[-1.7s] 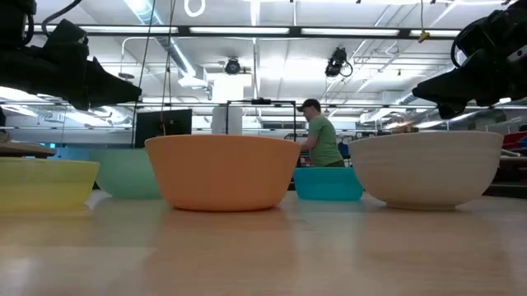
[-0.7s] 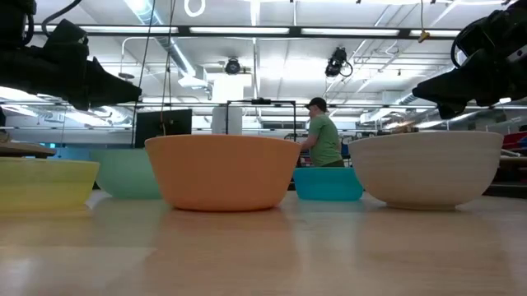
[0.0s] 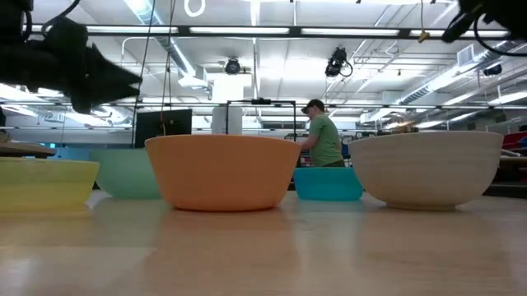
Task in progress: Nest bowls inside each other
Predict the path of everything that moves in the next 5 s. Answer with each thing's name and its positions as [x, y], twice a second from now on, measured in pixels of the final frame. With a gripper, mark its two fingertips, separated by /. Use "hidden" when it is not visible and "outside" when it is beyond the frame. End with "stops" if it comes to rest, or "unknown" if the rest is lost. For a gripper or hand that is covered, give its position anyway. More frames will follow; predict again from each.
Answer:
orange bowl: [222, 172] [222, 172] [222, 172] [222, 172] [222, 172] [222, 172] [222, 172] [223, 172] [215, 148] [191, 123] [163, 147]
robot's left gripper: [139, 87]/[141, 74] [133, 47]/[132, 24] [125, 44]/[128, 23] [125, 45]/[128, 23] [137, 45]/[140, 27] [145, 47]/[146, 44] [149, 66]/[150, 68] [147, 68]/[148, 69] [147, 67]/[148, 69] [158, 56]/[162, 59] [174, 3]/[180, 1]
robot's right gripper: outside outside outside outside [296, 0]/[299, 2] [281, 90]/[285, 97] [263, 116]/[272, 127] [262, 169]/[274, 174] [255, 152]/[256, 152] [213, 84]/[213, 84] [189, 111]/[189, 111]

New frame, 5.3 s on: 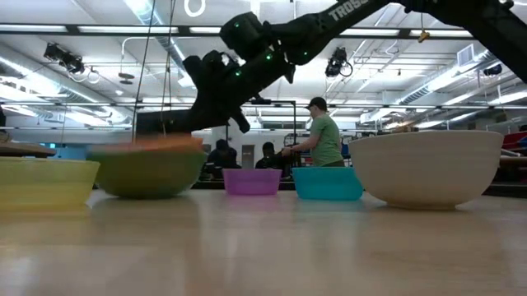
cream bowl: [426, 169] [426, 169] [426, 169] [426, 169] [369, 120] [313, 71] [179, 75] [161, 132] [158, 161] stops
robot's left gripper: outside [159, 11]/[163, 9] [143, 6]/[145, 0] outside outside outside outside outside outside outside [145, 11]/[149, 7]
robot's right gripper: [182, 124]/[186, 127] [256, 112]/[264, 113] [400, 125]/[404, 123] [433, 155]/[441, 156] [428, 187]/[430, 187] [343, 107]/[343, 107] [199, 100]/[199, 100] [181, 147]/[182, 148] [186, 139]/[197, 144] [243, 145]/[251, 143] [255, 165]/[263, 164]

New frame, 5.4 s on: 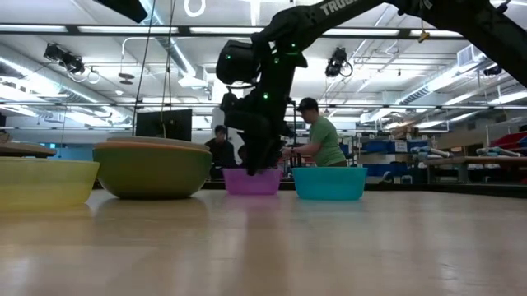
small purple bowl: [252, 182] [255, 179] [263, 182] [247, 145] [180, 96] [170, 117] hidden hidden hidden hidden hidden
small teal bowl: [329, 183] [329, 183] [329, 183] [336, 183] [336, 183] [336, 183] [336, 183] [336, 183] [336, 183] [338, 183] [329, 172]
robot's left gripper: [143, 20]/[147, 17] [143, 20]/[147, 17] [143, 20]/[147, 16] [145, 18]/[150, 14] [151, 10]/[157, 6] [152, 9]/[158, 4] [152, 9]/[158, 4] [148, 4]/outside stops
robot's right gripper: [251, 175]/[258, 174] [252, 187]/[256, 187] [248, 189]/[248, 189] [239, 141]/[239, 141] [158, 66]/[158, 66] [146, 108]/[146, 108] [155, 120]/[166, 127] [286, 139]/[291, 138] [304, 142]/[310, 141] [320, 184]/[326, 181] [326, 198]/[327, 198]

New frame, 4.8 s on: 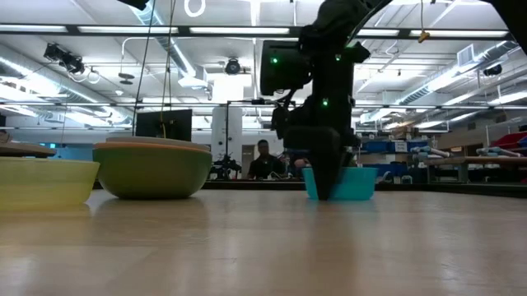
small teal bowl: [339, 183] [287, 147] [192, 96] [180, 118] hidden hidden hidden hidden hidden hidden hidden
small yellow bowl: [40, 184] [40, 184] [40, 184] [40, 184] [40, 184] [40, 184] [40, 184] [40, 184] [45, 163] [91, 115] [155, 102]
robot's left gripper: [146, 7]/outside [148, 4]/outside [149, 2]/outside [149, 2]/outside [148, 4]/outside [29, 85]/[22, 76] [12, 137]/[21, 136] [12, 161]/[18, 166] [19, 182]/[19, 182] [105, 72]/[105, 72] [157, 104]/[157, 104]
robot's right gripper: [325, 205]/[329, 202] [258, 136]/[258, 136] [169, 88]/[169, 88] [156, 95]/[157, 97] [159, 97]/[167, 105] [282, 88]/[286, 89] [326, 17]/[330, 22] [323, 26]/[327, 30] [322, 27]/[326, 30] stops

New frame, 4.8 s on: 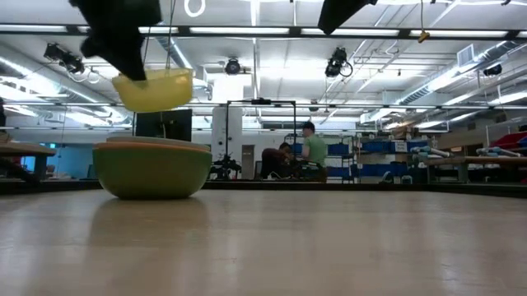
small yellow bowl: [153, 90] [158, 121] [161, 136] [160, 139] [156, 146] hidden hidden hidden hidden hidden hidden
robot's left gripper: [147, 87]/[147, 87] [153, 119]/[155, 118] [154, 119]/[161, 115] [171, 96]/[179, 91] [140, 137]/[148, 137] [175, 89]/[183, 85] [195, 11]/[199, 2] outside outside [131, 28]/[127, 17] [142, 82]/[139, 75]
robot's right gripper: [321, 30]/[325, 33] [323, 37]/[327, 40] [329, 60]/[333, 62] [328, 61]/[332, 62] [322, 58]/[327, 60] [321, 59]/[326, 60] [296, 36]/[298, 37] outside outside outside [421, 36]/[411, 45]

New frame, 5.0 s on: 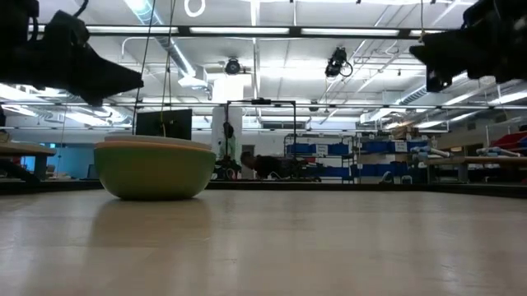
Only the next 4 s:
robot's right gripper: [421, 36]/[411, 45] [414, 61]/[406, 68] stops

